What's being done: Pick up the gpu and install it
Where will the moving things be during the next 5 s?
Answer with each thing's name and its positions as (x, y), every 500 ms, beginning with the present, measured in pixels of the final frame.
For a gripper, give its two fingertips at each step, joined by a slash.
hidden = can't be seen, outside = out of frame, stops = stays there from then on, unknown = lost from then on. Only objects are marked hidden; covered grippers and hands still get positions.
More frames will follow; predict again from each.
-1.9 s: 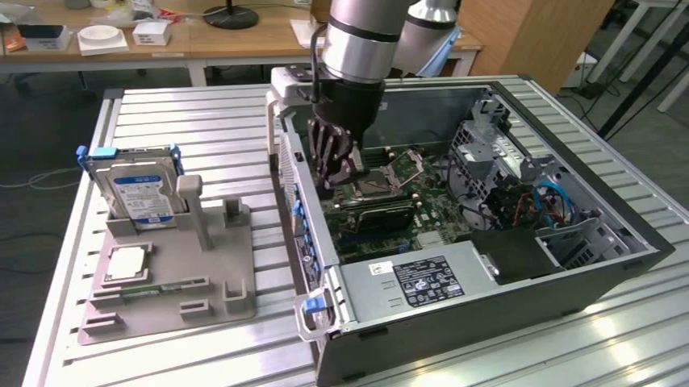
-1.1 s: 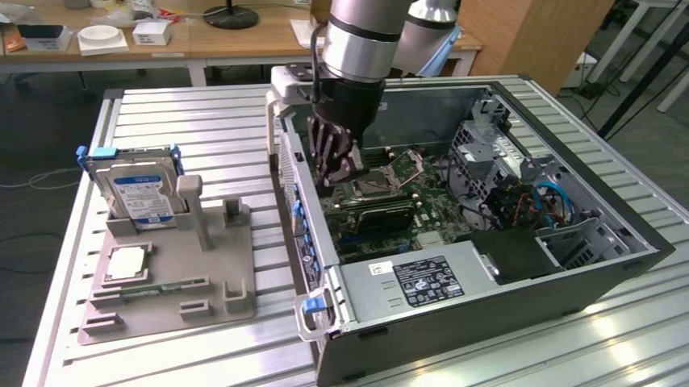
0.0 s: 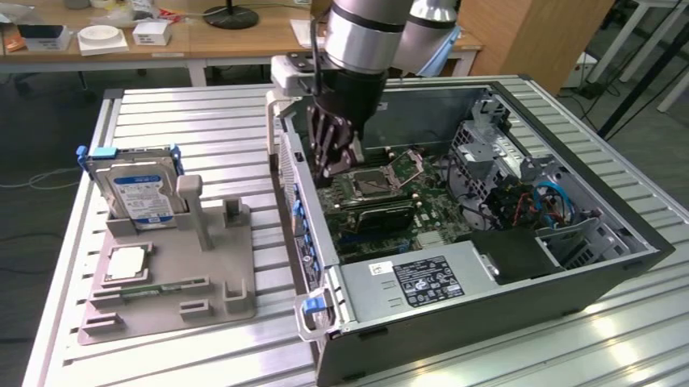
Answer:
dark graphics card: (337, 172) (340, 178) (342, 183) stops

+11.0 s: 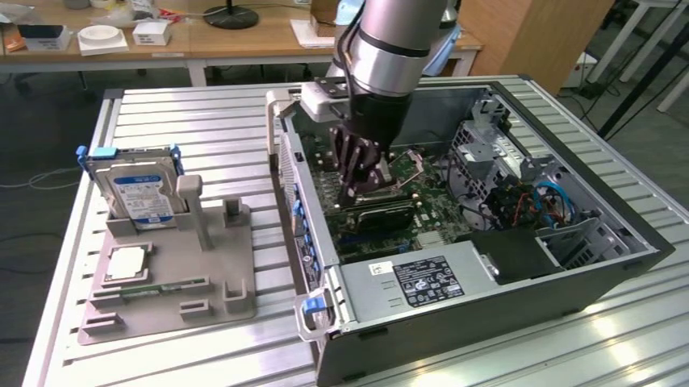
dark graphics card: (365, 193) (372, 194) (377, 195) (382, 198) (386, 200) (386, 202) (386, 204) (386, 203) (386, 197) (383, 196) (379, 196)
gripper: (345, 203)/(345, 203) (352, 204)/(352, 204) (359, 205)/(359, 205) (367, 206)/(367, 207) (372, 207)/(372, 208) (372, 208)/(372, 208) (372, 210)/(372, 210) (371, 211)/(372, 211) (372, 207)/(372, 207) (371, 203)/(371, 203) (364, 203)/(365, 203)

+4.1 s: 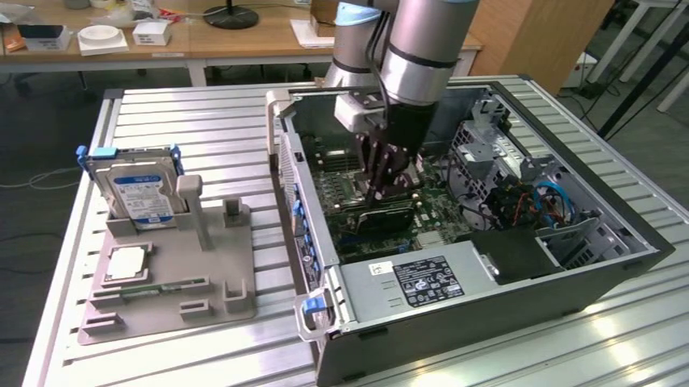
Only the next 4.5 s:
dark graphics card: (385, 196) (382, 196) (378, 196) (374, 195) (366, 195) (357, 195) (351, 194) (349, 191) (345, 190) (343, 188)
gripper: (372, 205)/(372, 205) (370, 203)/(370, 203) (363, 203)/(363, 203) (356, 204)/(356, 204) (347, 205)/(348, 205) (338, 206)/(338, 206) (334, 205)/(334, 205) (332, 202)/(332, 202) (328, 201)/(328, 201) (324, 199)/(324, 200)

